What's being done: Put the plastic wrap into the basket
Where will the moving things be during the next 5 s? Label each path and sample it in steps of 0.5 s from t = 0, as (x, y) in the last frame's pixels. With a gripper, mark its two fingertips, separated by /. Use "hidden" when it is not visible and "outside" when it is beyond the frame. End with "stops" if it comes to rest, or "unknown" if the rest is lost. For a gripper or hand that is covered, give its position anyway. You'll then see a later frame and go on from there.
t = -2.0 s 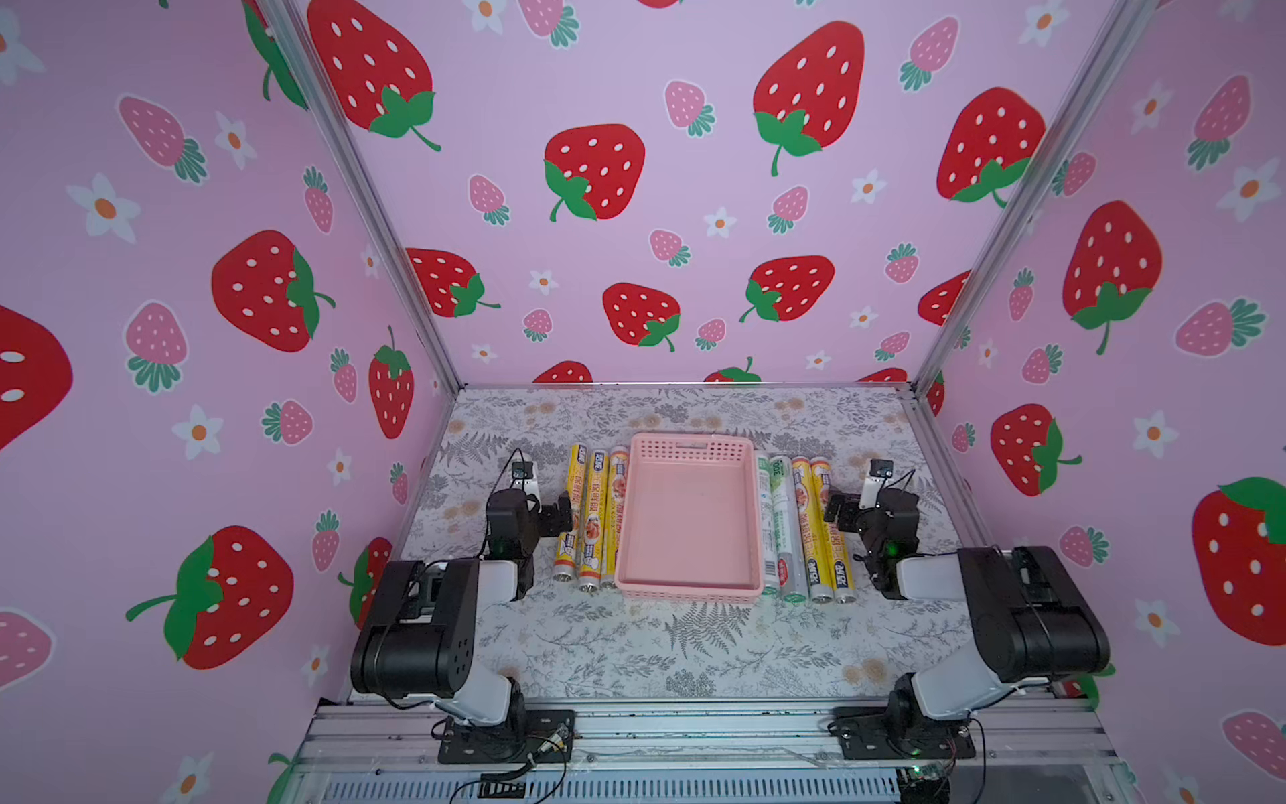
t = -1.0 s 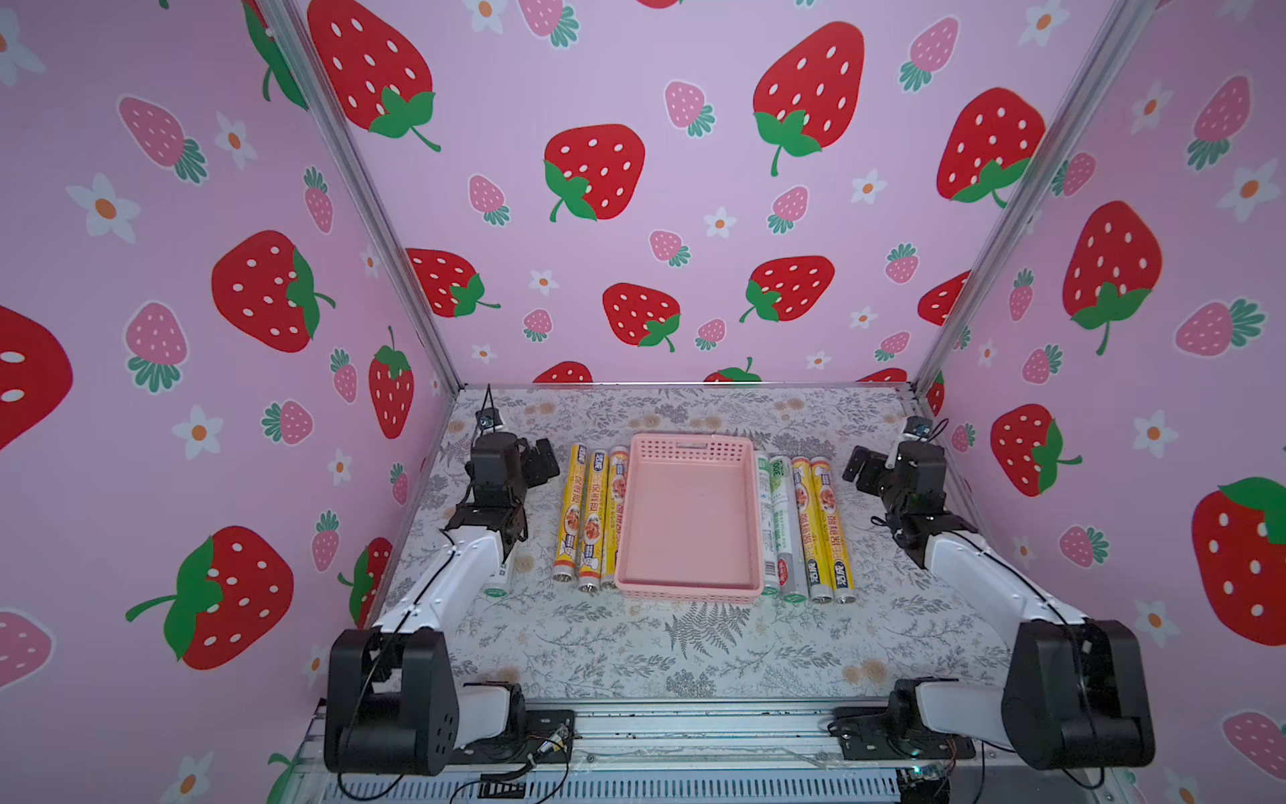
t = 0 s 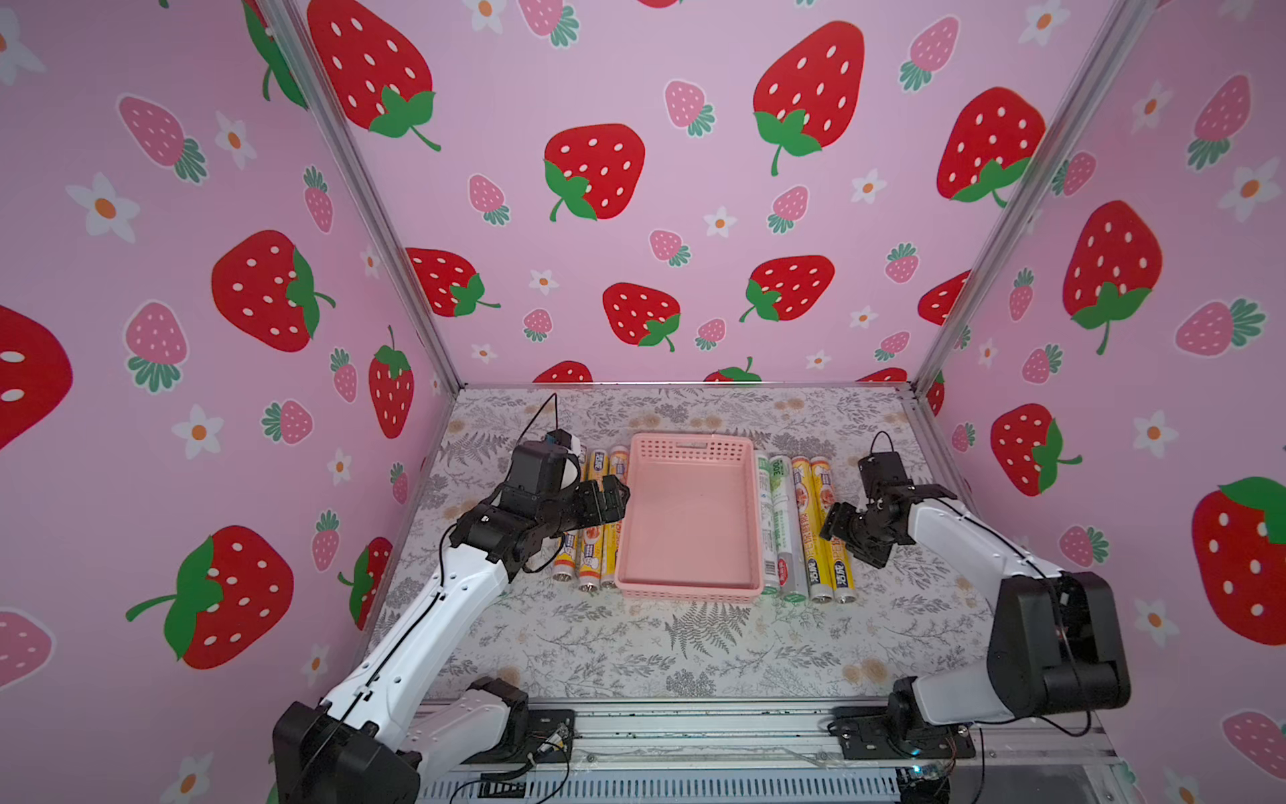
yellow plastic wrap roll with dark label: (834, 527) (834, 527) (852, 525) (865, 496) (798, 447) (753, 481) (733, 498) (731, 513) (731, 523) stops
robot's left gripper: (581, 503)/(628, 492) (583, 507)/(630, 497) (584, 508)/(633, 499) (605, 498)/(652, 490) (619, 488)/(666, 482) (613, 508)/(659, 500) (616, 516)/(662, 508) (618, 523)/(663, 515) (616, 525)/(662, 517) (613, 525)/(659, 517) (596, 533)/(642, 522)
robot's right gripper: (821, 535)/(853, 554) (825, 543)/(856, 561) (833, 544)/(854, 556) (848, 524)/(868, 535) (776, 474)/(796, 480) (721, 511)/(742, 515) (719, 526)/(740, 531) (717, 539)/(738, 542) (720, 548)/(740, 550) (715, 538)/(744, 541) (689, 509)/(718, 511)

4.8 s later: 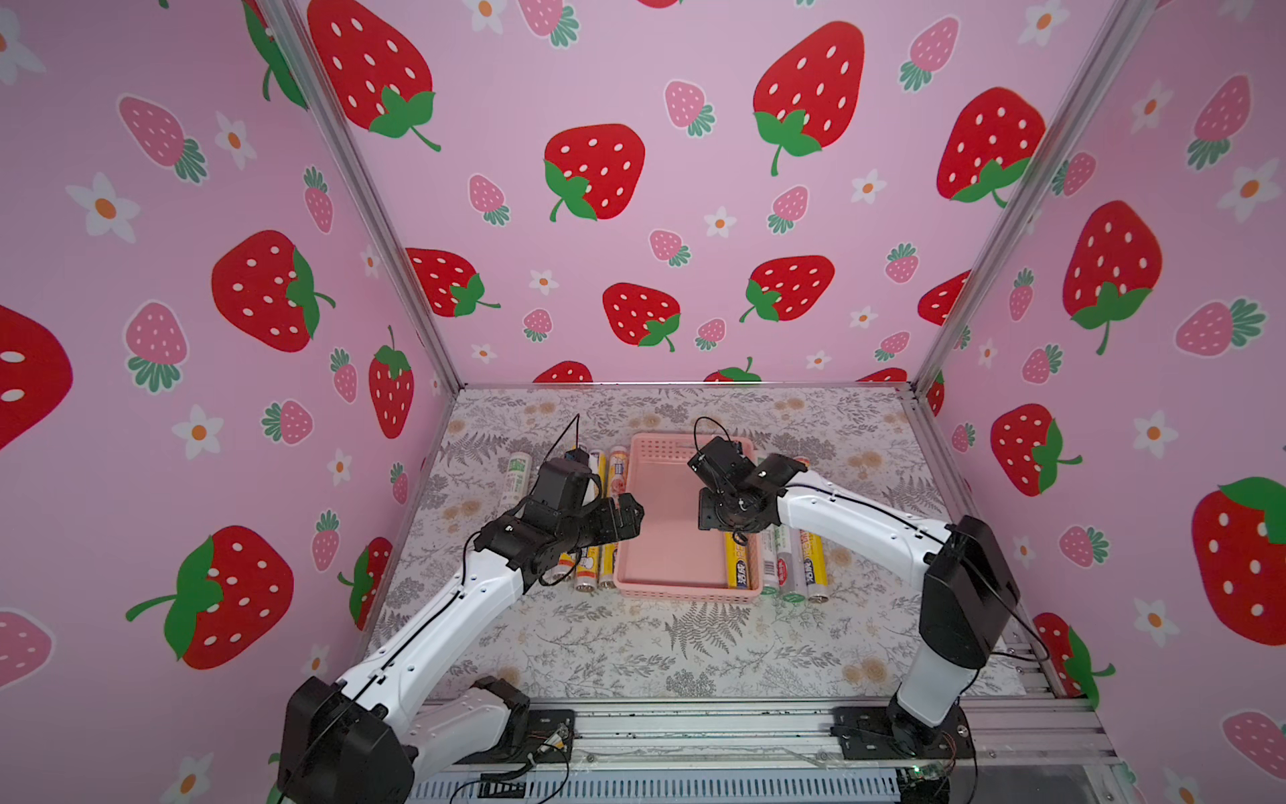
yellow plastic wrap roll: (808, 527) (808, 527) (808, 527) (808, 527) (808, 527) (812, 526) (819, 525) (835, 515) (834, 477) (760, 488) (717, 500)
robot's left gripper: (597, 522)/(643, 512) (594, 538)/(639, 527) (593, 539)/(639, 528) (607, 534)/(654, 527) (619, 532)/(666, 525) (613, 530)/(661, 523) (613, 533)/(661, 526) (613, 531)/(662, 525) (617, 500)/(667, 496) (591, 538)/(641, 530) (595, 541)/(644, 533)
robot's right gripper: (704, 517)/(734, 519) (690, 523)/(718, 523) (699, 523)/(726, 524) (725, 483)/(755, 486) (810, 537)/(841, 547) (804, 543)/(833, 554) (807, 547)/(834, 558) (815, 547)/(835, 555) (805, 488)/(827, 496) (716, 517)/(737, 522) (701, 524)/(721, 529)

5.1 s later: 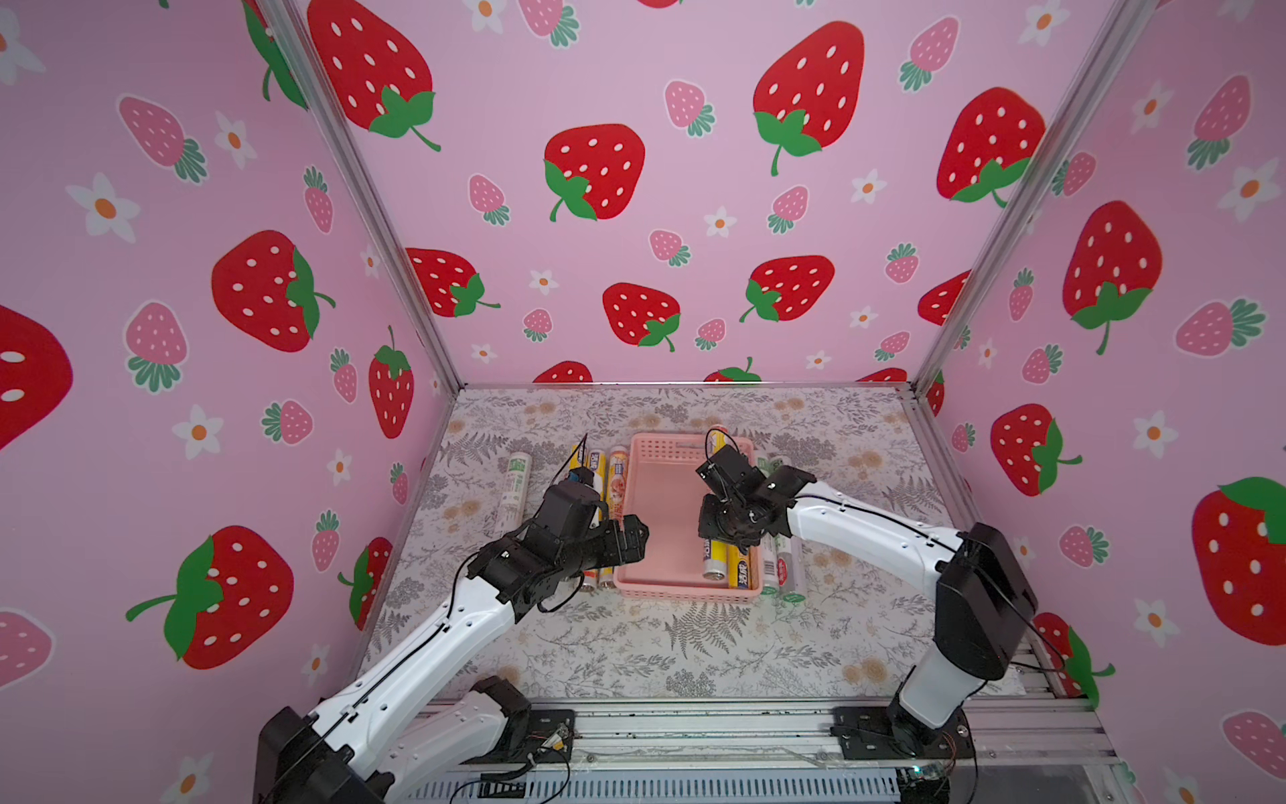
robot's left gripper: (599, 539)/(647, 531) (606, 546)/(653, 537) (606, 547)/(652, 538) (598, 546)/(646, 536) (585, 551)/(634, 540) (580, 562)/(629, 549) (582, 565)/(630, 552) (592, 561)/(640, 549) (596, 561)/(643, 550) (595, 560)/(643, 549) (597, 533)/(646, 523)
robot's right gripper: (700, 527)/(720, 532) (701, 539)/(721, 543) (702, 553)/(723, 556) (699, 554)/(725, 556) (694, 529)/(724, 531) (671, 527)/(699, 526) (681, 524)/(707, 525) (712, 493)/(739, 496) (775, 533)/(805, 540) (781, 546)/(809, 555) (789, 544)/(814, 553)

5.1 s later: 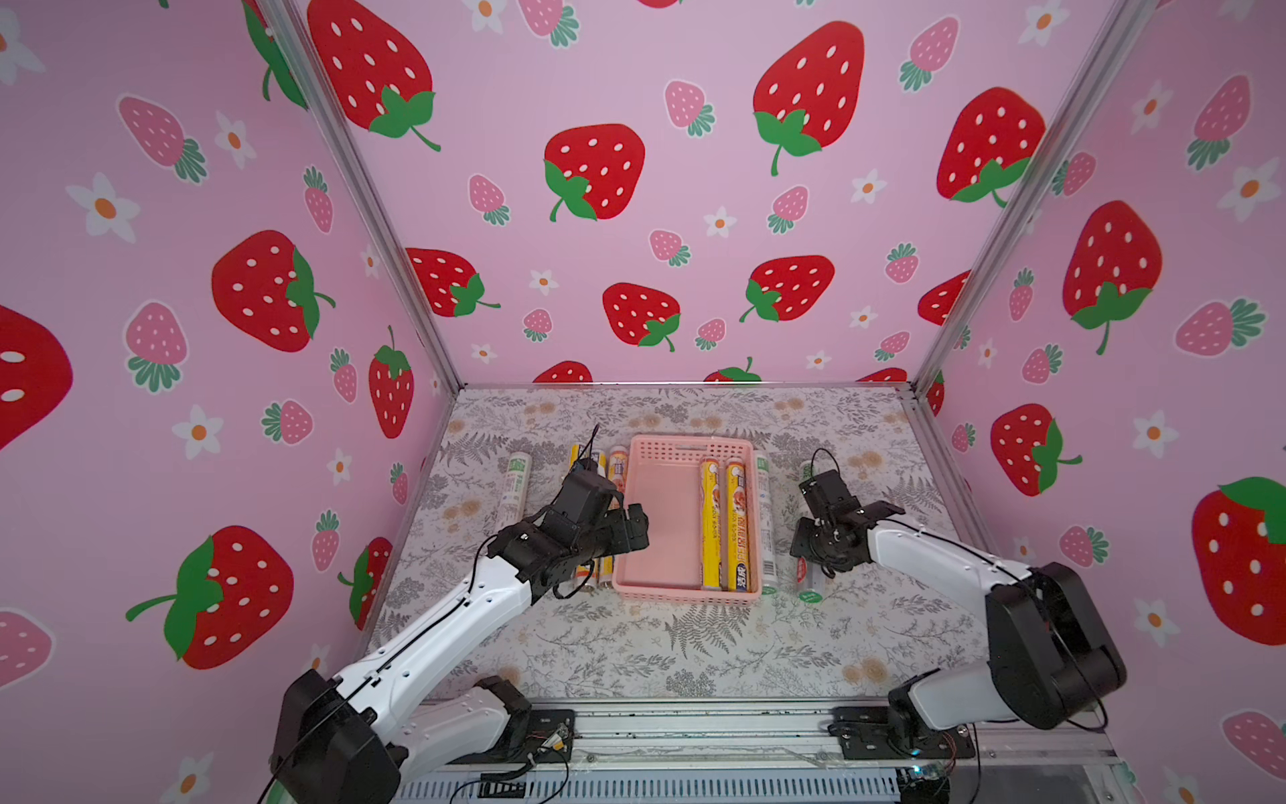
white and green plastic wrap roll: (806, 529) (797, 506) (723, 515) (705, 516) (700, 515) (691, 519) (687, 523) (684, 523) (675, 523) (655, 521) (645, 521)
robot's left gripper: (598, 531)/(647, 521) (608, 519)/(656, 511) (606, 531)/(653, 521) (596, 547)/(643, 537) (597, 553)/(643, 543) (596, 560)/(642, 550) (594, 562)/(641, 552) (594, 564)/(641, 555) (603, 565)/(650, 557) (625, 529)/(669, 520) (607, 544)/(654, 534)
robot's right gripper: (796, 546)/(821, 554) (800, 499)/(825, 509) (707, 525)/(731, 532) (690, 525)/(714, 532) (678, 525)/(702, 532) (674, 530)/(697, 537) (673, 536)/(697, 542) (675, 538)/(699, 543) (676, 528)/(706, 534) (729, 501)/(767, 509) (763, 532)/(799, 541)

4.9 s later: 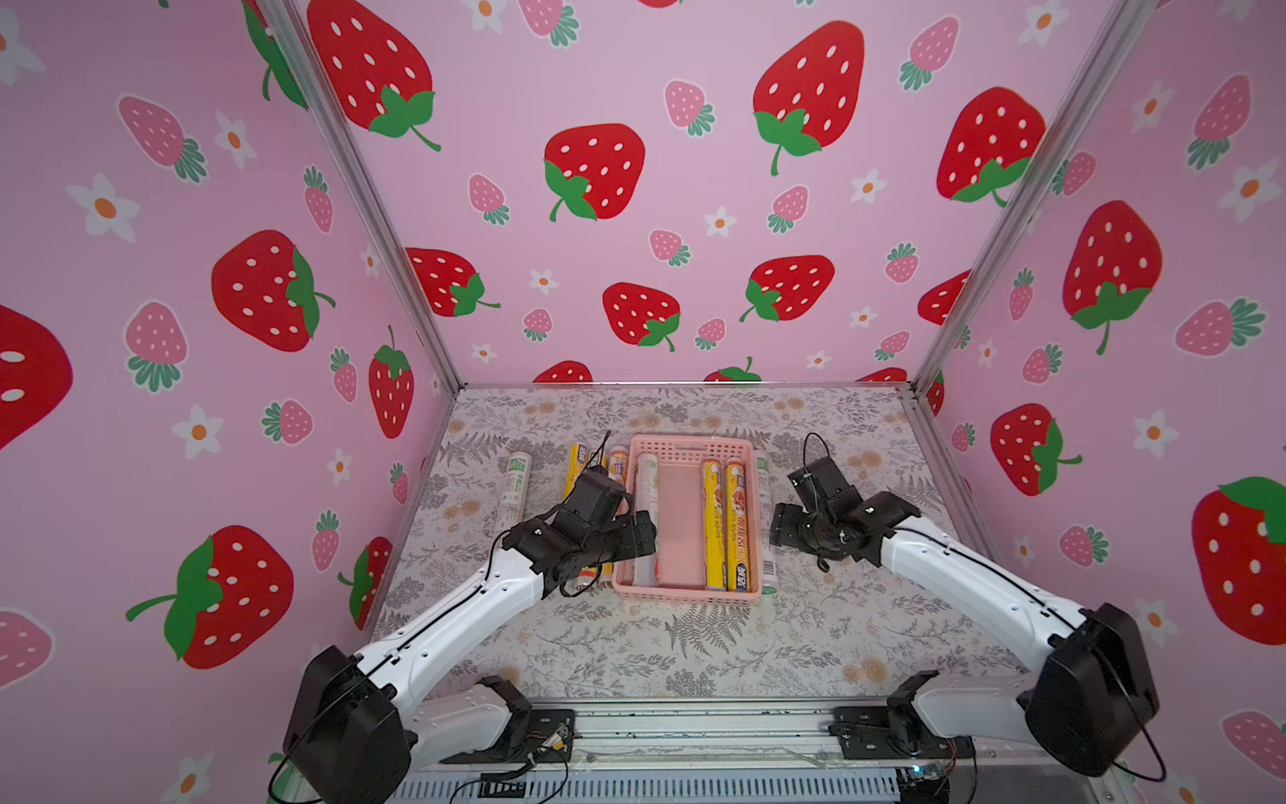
white and green plastic wrap roll: (766, 523) (766, 523) (766, 523) (766, 521) (792, 519) (798, 515) (822, 521) (781, 513) (728, 518) (704, 516) (693, 521)
robot's left gripper: (609, 541)/(655, 531) (611, 553)/(657, 543) (611, 556)/(658, 547) (616, 559)/(663, 552) (624, 557)/(672, 552) (610, 545)/(659, 539) (602, 534)/(653, 527) (596, 537)/(647, 530) (592, 549)/(643, 542) (587, 556)/(638, 548) (586, 565)/(637, 556)
robot's right gripper: (770, 530)/(807, 540) (763, 532)/(795, 542) (765, 538)/(795, 549) (758, 537)/(787, 547) (785, 544)/(817, 554) (787, 542)/(814, 548) (807, 538)/(832, 545) (783, 523)/(809, 530) (707, 541)/(732, 547) (684, 530)/(709, 536) (676, 540)/(701, 546)

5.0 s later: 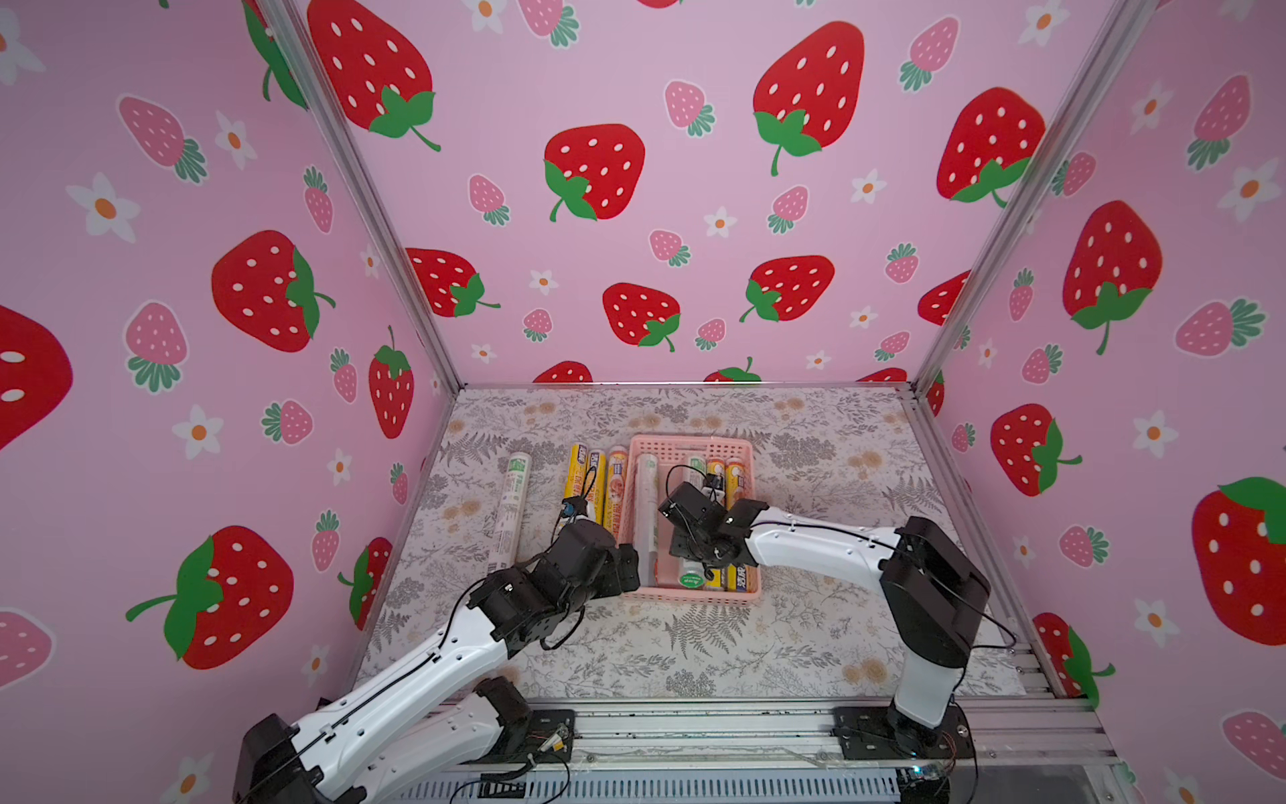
yellow and orange plastic wrap roll: (571, 511) (571, 511) (571, 511) (571, 511) (571, 511) (571, 511) (571, 511) (569, 507) (562, 503) (555, 496) (563, 480)
robot's left gripper: (586, 565)/(637, 556) (585, 566)/(636, 558) (580, 566)/(632, 558) (567, 563)/(618, 551) (539, 564)/(585, 545) (534, 553)/(577, 542) (536, 545)/(573, 539) (537, 543)/(573, 537) (549, 543)/(571, 538) (547, 537)/(569, 532) (557, 524)/(580, 518)
robot's right gripper: (676, 540)/(701, 546) (674, 546)/(698, 552) (672, 543)/(700, 548) (656, 517)/(686, 521) (671, 522)/(698, 523) (717, 531)/(742, 529) (729, 535)/(754, 532) (726, 540)/(750, 536) (722, 537)/(747, 533) (726, 532)/(750, 529) (730, 525)/(755, 521)

